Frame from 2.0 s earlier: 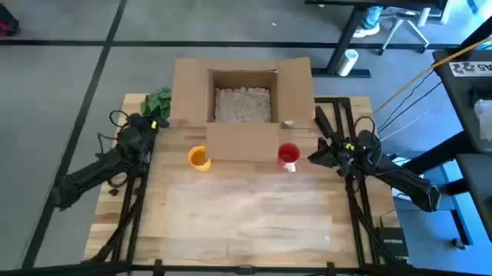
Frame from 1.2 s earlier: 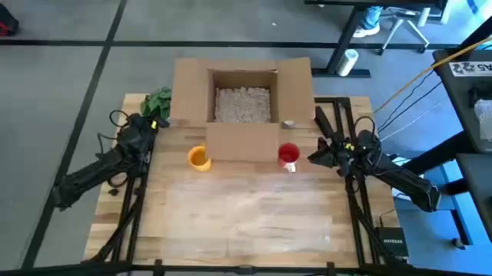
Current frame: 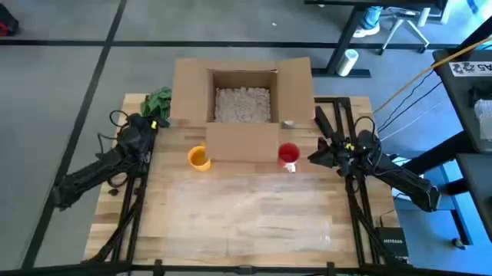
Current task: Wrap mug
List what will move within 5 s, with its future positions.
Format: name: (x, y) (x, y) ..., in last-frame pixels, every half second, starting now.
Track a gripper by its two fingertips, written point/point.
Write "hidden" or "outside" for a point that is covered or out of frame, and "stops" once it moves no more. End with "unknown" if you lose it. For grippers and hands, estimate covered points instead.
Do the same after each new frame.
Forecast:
left gripper: (157, 107)/(160, 109) (157, 107)/(160, 109) (157, 107)/(160, 109) (166, 112)/(169, 114) (176, 116)/(177, 119) (184, 121)/(184, 124) (183, 126)/(183, 128) (186, 138)/(186, 140) (191, 151)/(191, 153) (195, 157)/(195, 160) (195, 157)/(195, 160)
right gripper: (309, 160)/(307, 157) (309, 160)/(307, 157) (306, 147)/(306, 145) (313, 139)/(313, 136) (320, 131)/(320, 128) (323, 127)/(323, 123) (311, 136)/(311, 133) (300, 144)/(300, 140) (296, 149)/(296, 144) (296, 152)/(295, 147) (294, 154)/(293, 150)

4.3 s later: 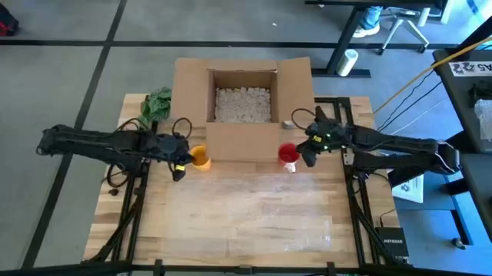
red mug: (288, 156) (289, 156) (289, 156) (289, 156) (290, 156) (290, 156) (289, 156) (288, 156) (284, 167) (278, 186) (267, 196)
right gripper: (296, 151)/(296, 146) (295, 153)/(294, 149) (294, 155)/(292, 151) (293, 157)/(290, 153) (296, 158)/(292, 153) (298, 159)/(294, 154) (294, 159)/(291, 155) (291, 158)/(288, 154) (289, 165)/(286, 162) (285, 179)/(283, 176) (271, 189)/(269, 186)

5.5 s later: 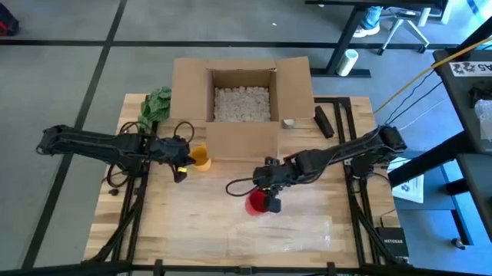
red mug: (258, 202) (252, 208) (247, 212) stops
yellow mug: (200, 158) (200, 158) (200, 158) (200, 158) (200, 158) (200, 158) (200, 158) (200, 158) (199, 156) (193, 148) (187, 139)
left gripper: (196, 159)/(196, 163) (202, 150)/(202, 153) (206, 149)/(200, 155) (204, 151)/(196, 159) (202, 152)/(192, 161) (199, 150)/(189, 160) (195, 148)/(186, 158) (193, 149)/(185, 158) (193, 153)/(187, 159) (192, 145)/(185, 152) (191, 137)/(184, 145)
right gripper: (265, 197)/(263, 194) (261, 200)/(258, 197) (257, 206)/(254, 203) stops

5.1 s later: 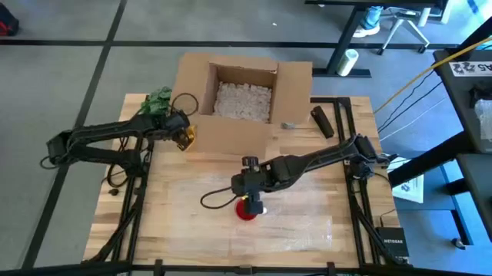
left gripper: (191, 136)/(184, 143) (188, 133)/(182, 141) (183, 134)/(178, 141) (184, 136)/(182, 149) (202, 175)/(201, 183) (204, 176)/(203, 184) stops
right gripper: (254, 207)/(251, 204) (255, 207)/(251, 203) (257, 208)/(251, 202) (270, 205)/(265, 197) (296, 201)/(292, 191) (311, 194)/(308, 183) (320, 190)/(316, 179) stops

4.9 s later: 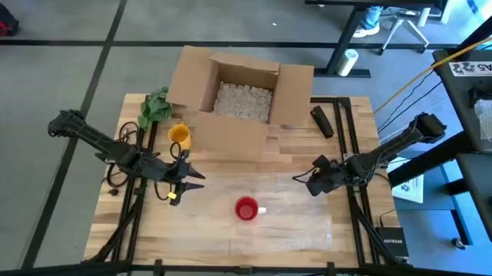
right gripper: (320, 187)/(315, 177) (321, 186)/(317, 177) (320, 186)/(317, 178) (318, 185)/(315, 180) (317, 185)/(315, 181) (316, 185)/(315, 182) (311, 186)/(310, 183) (298, 189)/(297, 186) (286, 192)/(285, 189) (274, 196)/(273, 193) (263, 201)/(261, 199)

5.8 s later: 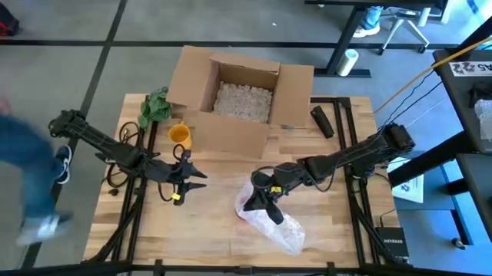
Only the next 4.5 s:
left gripper: (208, 177)/(207, 186) (209, 177)/(207, 186) (219, 184)/(218, 192) (238, 199)/(234, 205) (238, 203)/(232, 210) stops
right gripper: (244, 211)/(243, 209) (243, 215)/(242, 212) (240, 214)/(238, 212) (240, 214)/(238, 212) (240, 214)/(238, 212) (240, 214)/(238, 212) (248, 215)/(245, 211) (255, 215)/(252, 211) (250, 211)/(245, 206) (244, 211)/(238, 201)

